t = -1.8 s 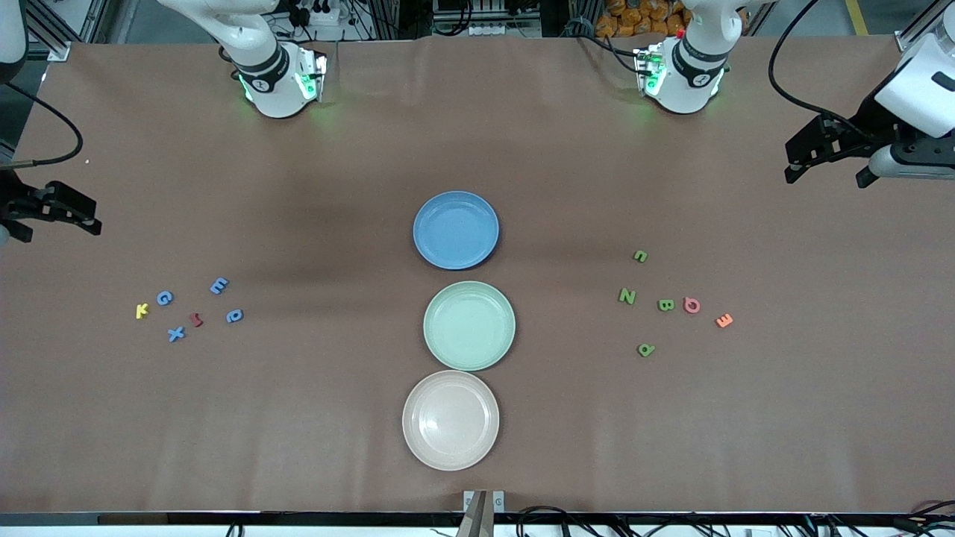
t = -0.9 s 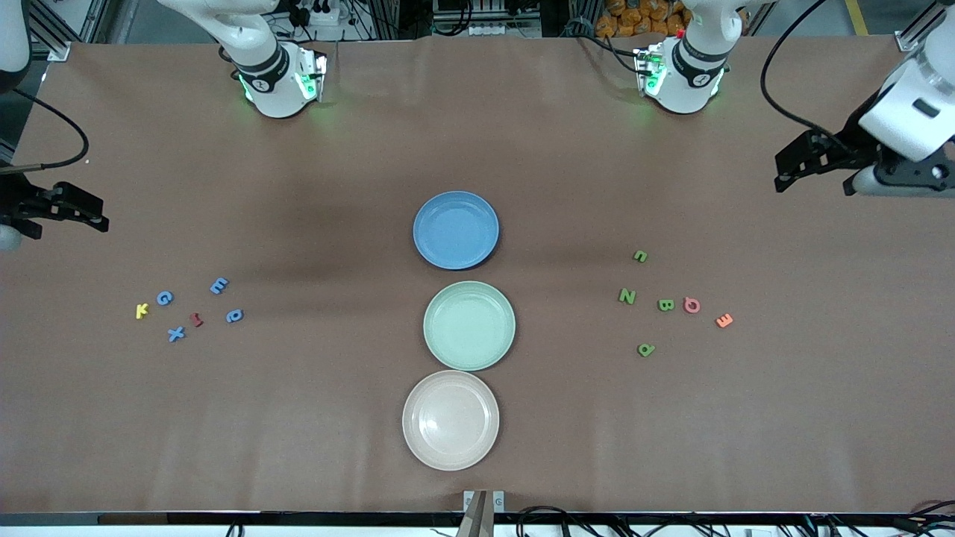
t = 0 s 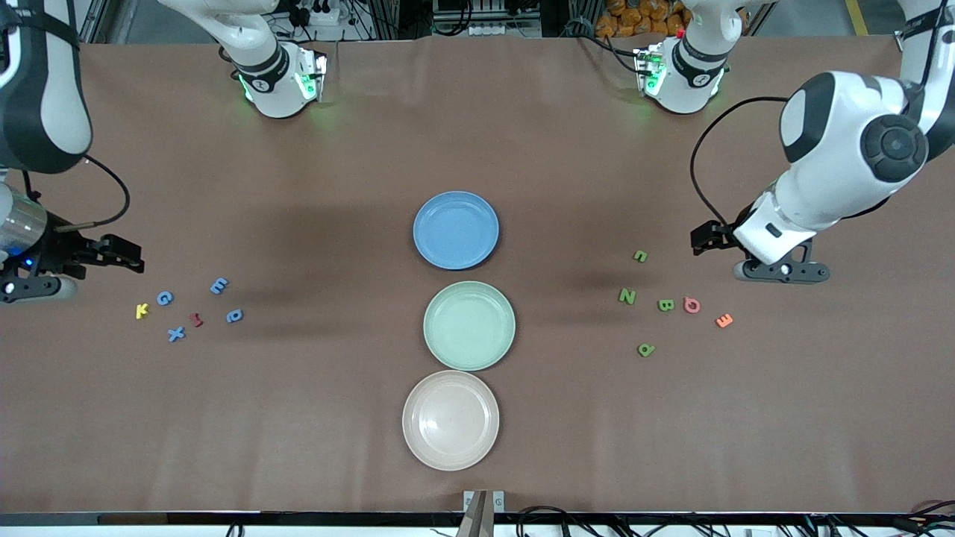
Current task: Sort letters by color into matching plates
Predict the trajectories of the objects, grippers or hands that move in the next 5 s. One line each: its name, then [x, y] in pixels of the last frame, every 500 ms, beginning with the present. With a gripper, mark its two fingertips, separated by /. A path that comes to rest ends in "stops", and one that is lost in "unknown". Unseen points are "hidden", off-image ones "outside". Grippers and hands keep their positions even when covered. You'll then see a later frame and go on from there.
robot's left gripper: [696, 251]/[744, 254] [672, 261]/[721, 268] [650, 288]/[697, 302] [647, 308]/[686, 334] [644, 320]/[676, 350] [642, 324]/[671, 356] [634, 327]/[663, 357] [632, 331]/[660, 361] [635, 335]/[664, 365] [622, 343]/[636, 351] [625, 345]/[634, 350]
robot's right gripper: [88, 274]/[141, 268] [139, 289]/[184, 286] [155, 281]/[191, 282] [187, 278]/[211, 285] [200, 276]/[220, 284] [204, 275]/[223, 283] [205, 278]/[222, 286] [208, 281]/[224, 288] stops

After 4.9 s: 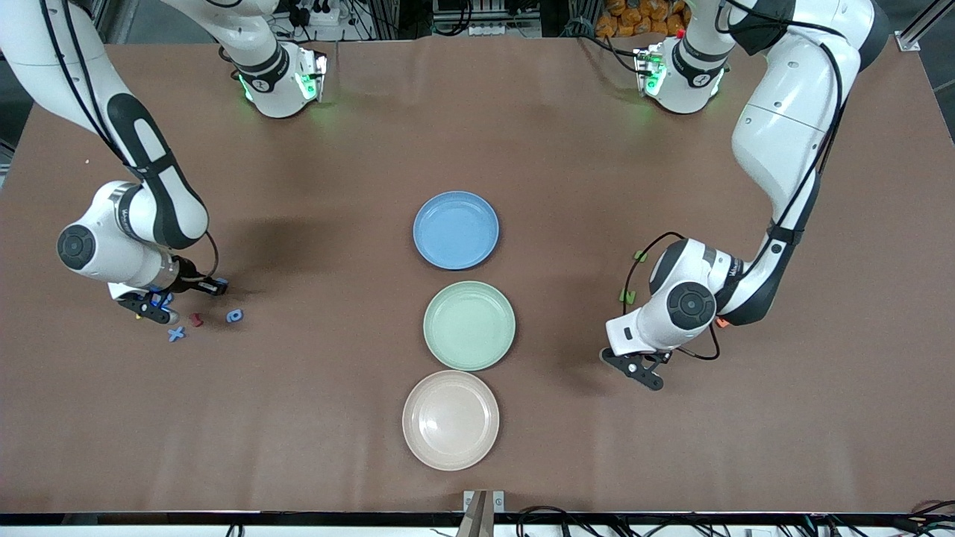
blue letter E: [219, 285] [242, 287] [261, 288] hidden hidden hidden [448, 221] stops
robot's left gripper: [625, 344]/[634, 350] [626, 347]/[635, 352] [626, 351]/[636, 356] [599, 346]/[609, 349] [558, 332]/[568, 334] [525, 325]/[535, 326] [494, 319]/[504, 319] [480, 320]/[493, 321] [500, 336]/[539, 337] [541, 324]/[581, 331] [578, 309]/[618, 318]
robot's right gripper: [214, 284]/[222, 288] [220, 286]/[230, 289] [261, 288]/[272, 291] [304, 284]/[315, 285] [395, 254]/[407, 255] [433, 229]/[444, 231] [440, 211]/[460, 216] [411, 212]/[448, 222] [326, 243]/[366, 251] [225, 281]/[267, 278] [212, 307]/[249, 298]

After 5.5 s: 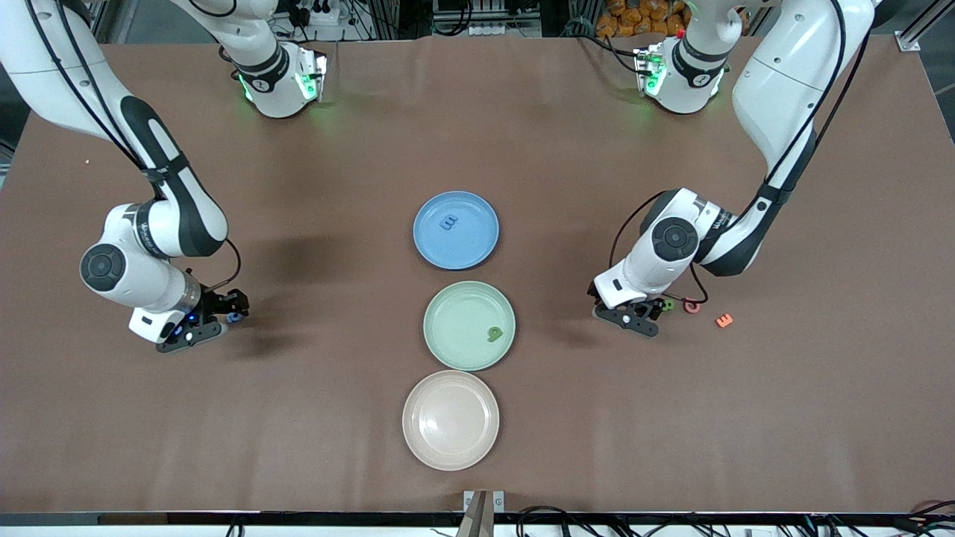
blue lowercase letter g: [234, 316] [234, 316] [234, 316] [234, 316] hidden hidden hidden hidden hidden [430, 242] [430, 242]
robot's left gripper: [599, 301]/[636, 314] [602, 298]/[639, 312] [604, 293]/[641, 307] [611, 291]/[643, 302] [619, 295]/[632, 299] [609, 306]/[623, 310] [553, 305]/[567, 307] [504, 302]/[518, 303] [497, 312]/[520, 313] [538, 319]/[578, 321] [585, 286]/[624, 300]
robot's right gripper: [216, 322]/[244, 312] [212, 323]/[239, 315] [218, 322]/[242, 316] [223, 322]/[242, 317] [223, 322]/[239, 318] [233, 318]/[247, 315] [298, 294]/[314, 294] [386, 253]/[401, 256] [429, 227]/[443, 231] [427, 229]/[451, 237] [398, 246]/[430, 257]

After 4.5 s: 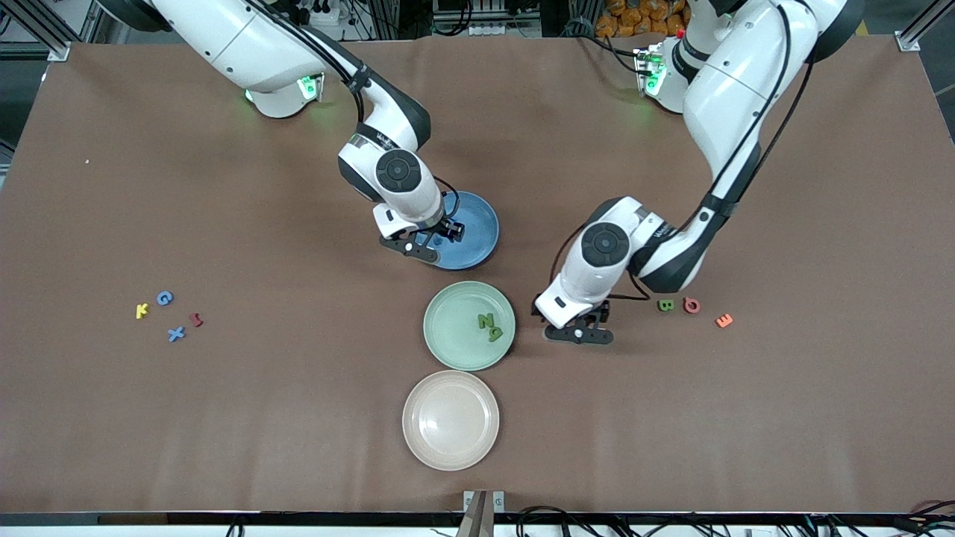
robot's left gripper: [542, 318]/[582, 321] [586, 283]/[625, 298] [598, 264]/[634, 282] [627, 257]/[660, 278] [627, 249]/[659, 271] [626, 244]/[658, 265] [632, 248]/[651, 261] [638, 252]/[648, 258] [617, 267]/[627, 271] [557, 294]/[568, 297] [487, 302]/[498, 302]
robot's right gripper: [426, 229]/[451, 238] [394, 247]/[426, 258] [294, 273]/[329, 276] [194, 303]/[230, 297] [149, 330]/[183, 318] [150, 341]/[180, 328] [152, 339]/[178, 329] [161, 337]/[185, 328] [166, 337]/[186, 329] stops

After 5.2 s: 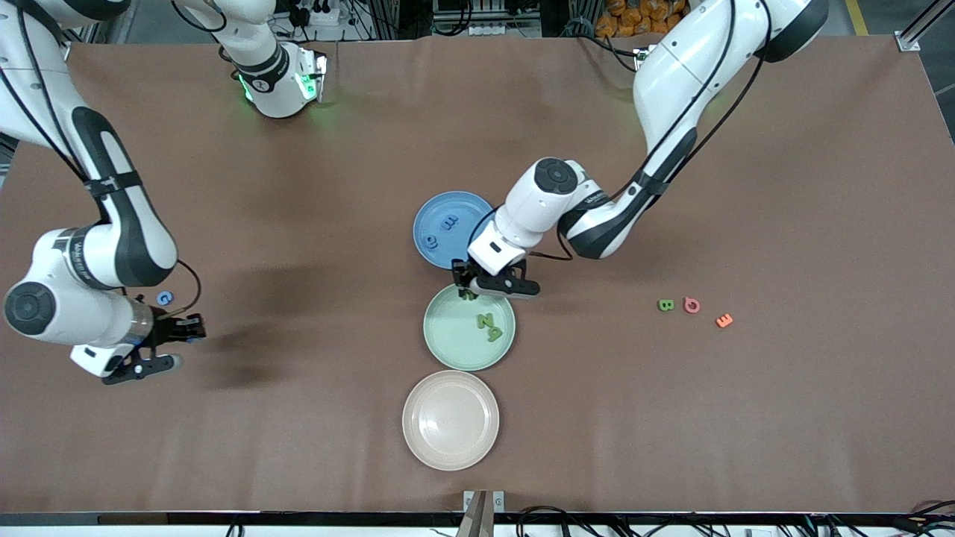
robot's left gripper: [461, 293]/[473, 295] [464, 312]/[501, 315] [525, 375]/[566, 372] [536, 372]/[578, 372] [549, 365]/[593, 366] [578, 350]/[622, 347] [609, 330]/[653, 328] [616, 308]/[658, 307] [623, 288]/[664, 290] [635, 291]/[675, 297] [645, 298]/[684, 302]
robot's right gripper: [189, 336]/[204, 332] [276, 313]/[291, 313] [373, 270]/[387, 272] [449, 222]/[463, 226] [451, 210]/[471, 218] [425, 227]/[453, 238] [319, 262]/[351, 268] [211, 285]/[244, 284] [154, 292]/[188, 284] [141, 289]/[171, 281] [143, 294]/[172, 285]

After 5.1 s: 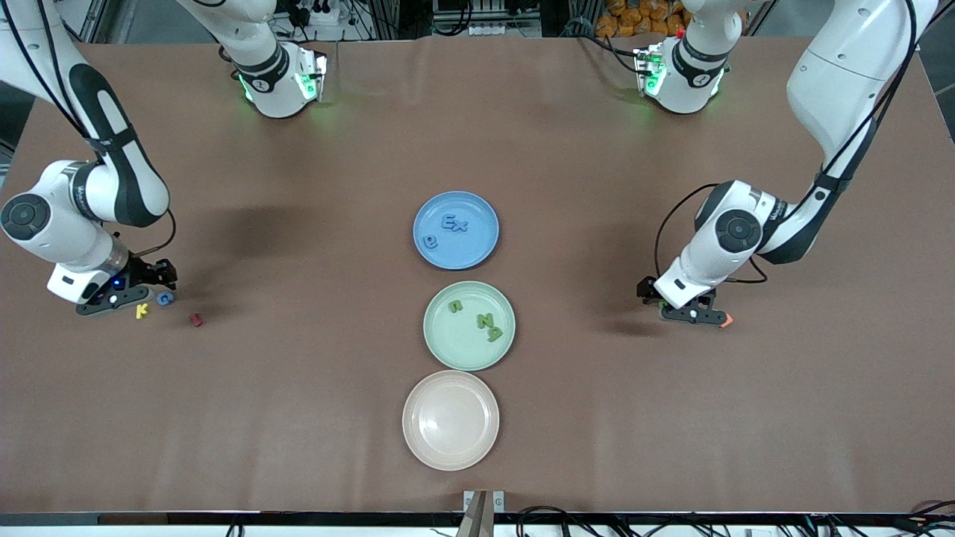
green letter B: [666, 304] [666, 304] hidden [666, 304] [666, 304] [666, 304] [666, 304] hidden [662, 307] [654, 311] [646, 314]
robot's left gripper: [647, 299]/[686, 303] [646, 299]/[684, 302] [647, 299]/[686, 303] [662, 302]/[702, 306] [656, 305]/[696, 303] [654, 305]/[693, 302] [648, 303]/[687, 300] [648, 303]/[687, 301] [650, 303]/[687, 302] [658, 305]/[674, 305] [645, 308]/[660, 308]
robot's right gripper: [143, 295]/[171, 286] [151, 301]/[178, 293] [146, 304]/[172, 297] [146, 302]/[170, 296] [153, 302]/[174, 296] [157, 301]/[174, 297] [158, 302]/[172, 297] [174, 308]/[189, 305] [250, 304]/[264, 304] [345, 289]/[358, 292] [428, 254]/[440, 259]

